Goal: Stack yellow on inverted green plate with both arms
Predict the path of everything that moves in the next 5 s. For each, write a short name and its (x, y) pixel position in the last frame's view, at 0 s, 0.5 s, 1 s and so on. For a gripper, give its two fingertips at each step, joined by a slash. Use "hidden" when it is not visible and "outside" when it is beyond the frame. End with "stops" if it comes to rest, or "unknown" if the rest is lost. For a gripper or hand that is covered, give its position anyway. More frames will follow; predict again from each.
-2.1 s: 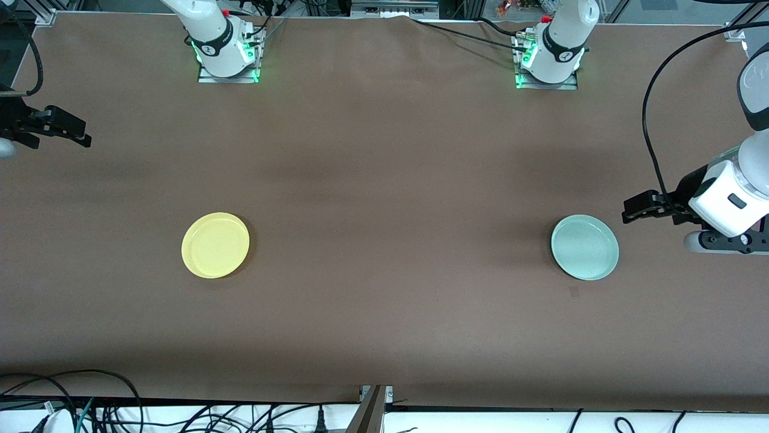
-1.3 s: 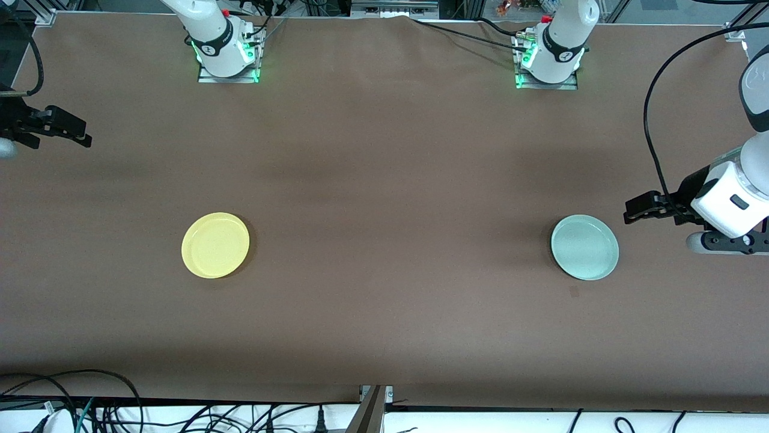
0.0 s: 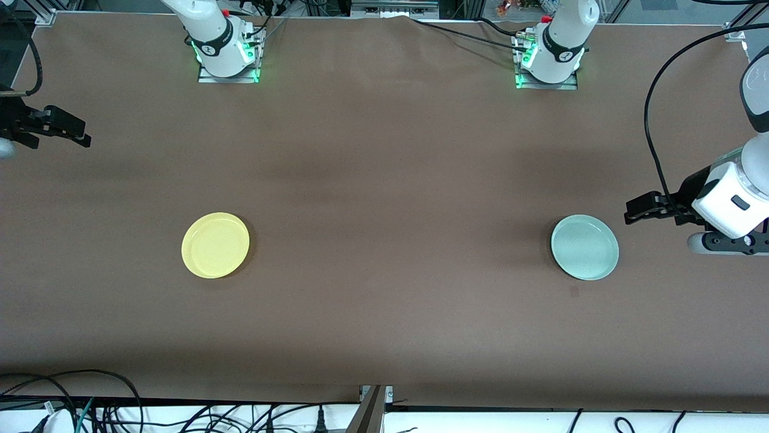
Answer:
robot's left gripper: (628, 219)/(674, 220) (628, 219)/(674, 220) (628, 219)/(674, 220) (628, 219)/(674, 220) (630, 229)/(675, 229) (619, 253)/(659, 251) (612, 270)/(649, 269) (596, 273)/(630, 273) (609, 266)/(642, 269) (611, 259)/(639, 262) (606, 253)/(631, 256)
robot's right gripper: (39, 144)/(86, 143) (38, 144)/(86, 143) (38, 144)/(86, 143) (38, 144)/(86, 143) (38, 144)/(86, 143) (38, 144)/(86, 143) (38, 144)/(86, 143) (38, 139)/(85, 138) (44, 128)/(91, 127) (37, 141)/(84, 140) (33, 150)/(81, 149)

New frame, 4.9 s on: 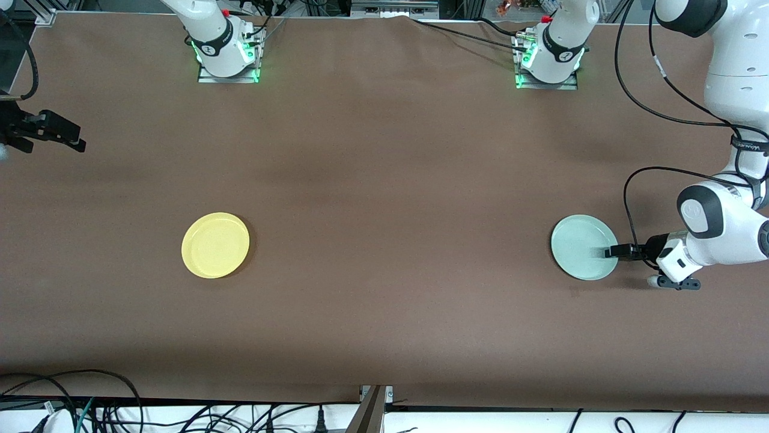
pale green plate: (585, 247) (585, 247) (585, 247) (578, 254) (560, 265) (531, 280) (489, 296) (461, 313) (447, 306) (438, 295) (429, 278)
robot's left gripper: (607, 254)/(633, 257) (605, 253)/(630, 256) (610, 255)/(618, 256) (611, 256)/(612, 256) (599, 268)/(599, 268) (572, 292)/(573, 292) (523, 303)/(524, 303) (489, 312)/(490, 312) (462, 311)/(462, 312) (447, 292)/(447, 292) (434, 270)/(434, 270)

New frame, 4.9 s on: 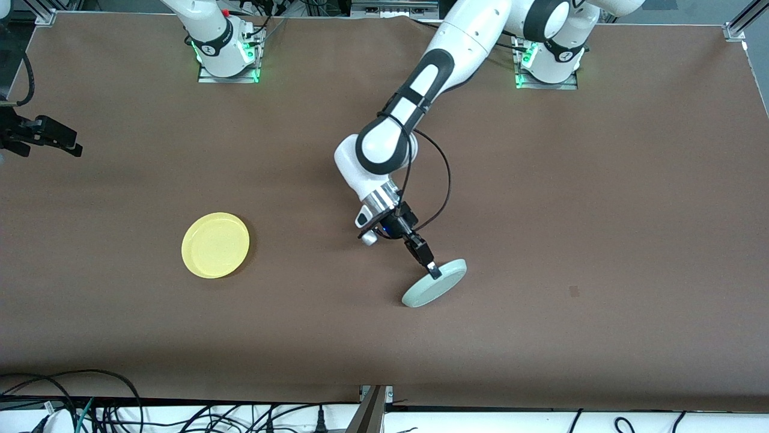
pale green plate: (434, 283) (416, 266) stops
yellow plate: (215, 245) (215, 245) (215, 245) (215, 245) (215, 245) (215, 245) (215, 245) (214, 247) (223, 244) (287, 238) (350, 249)
robot's left gripper: (440, 277)/(440, 277) (407, 248)/(410, 248) (383, 227)/(396, 229) (388, 238)/(419, 240) (485, 263)/(530, 268) (626, 232)/(676, 236) (656, 197)/(702, 200) (628, 185)/(674, 191) (636, 185)/(683, 186) (636, 186)/(682, 187) (639, 192)/(686, 192)
robot's right gripper: (30, 152)/(78, 152) (30, 152)/(78, 152) (30, 152)/(78, 152) (31, 154)/(78, 154) (74, 201)/(109, 204) (131, 232)/(155, 240) (169, 234)/(189, 240) (183, 241)/(188, 242) (189, 237)/(189, 237) (245, 232)/(246, 232) (335, 239)/(335, 239)

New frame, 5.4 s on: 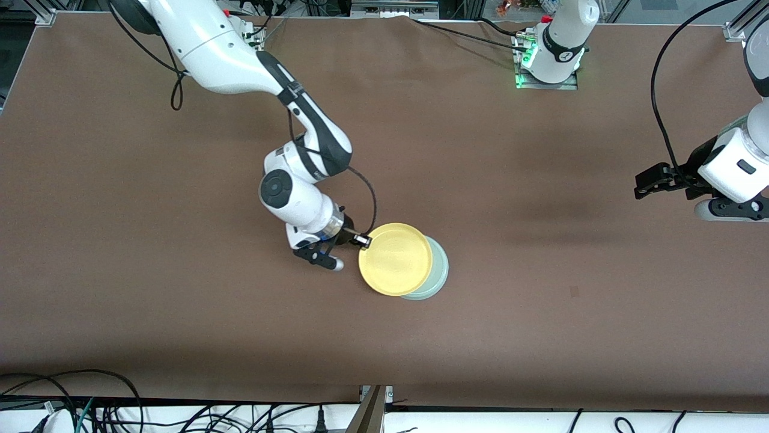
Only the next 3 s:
robot's right gripper: (364, 247)/(365, 247) (375, 246)/(376, 246) (348, 241)/(370, 249) (238, 215)/(274, 222) (118, 184)/(160, 182) (73, 153)/(122, 148) (46, 149)/(92, 147)

